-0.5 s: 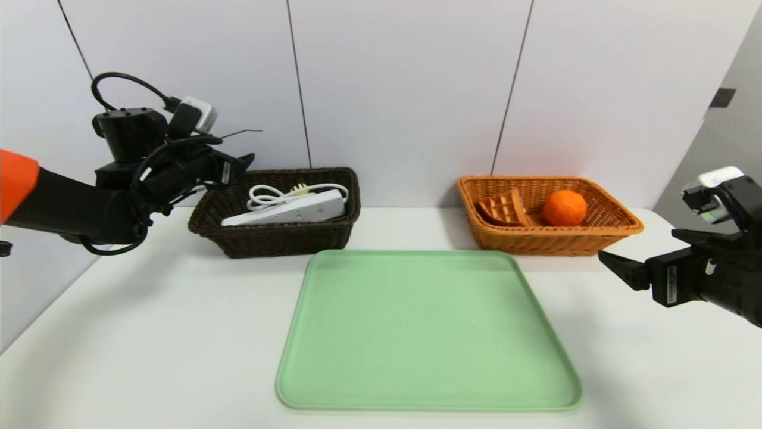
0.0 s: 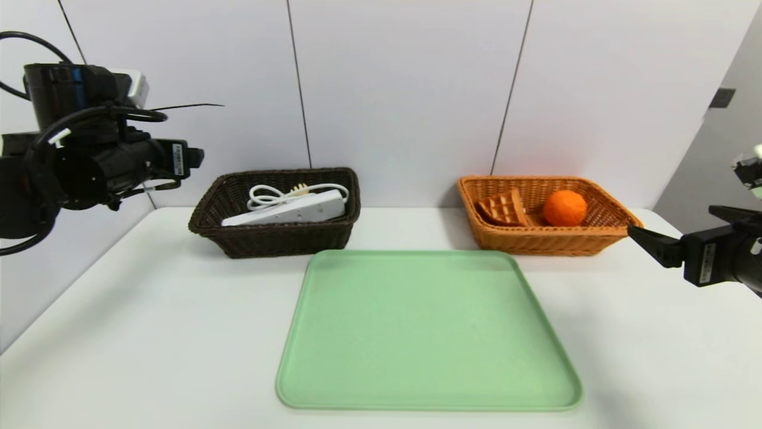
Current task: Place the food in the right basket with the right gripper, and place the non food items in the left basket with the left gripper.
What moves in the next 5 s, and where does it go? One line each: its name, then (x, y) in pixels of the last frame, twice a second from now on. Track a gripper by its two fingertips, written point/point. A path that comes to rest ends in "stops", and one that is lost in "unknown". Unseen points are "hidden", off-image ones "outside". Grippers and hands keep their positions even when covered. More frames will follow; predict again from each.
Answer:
robot's left gripper: (126, 156)/(194, 157) (70, 194)/(157, 192) (10, 258)/(109, 246) outside/(59, 310) outside/(24, 376) outside/(17, 417) outside outside outside outside outside
robot's right gripper: (646, 231)/(729, 213) (706, 249)/outside (747, 332)/outside (761, 418)/outside outside outside outside outside outside outside outside

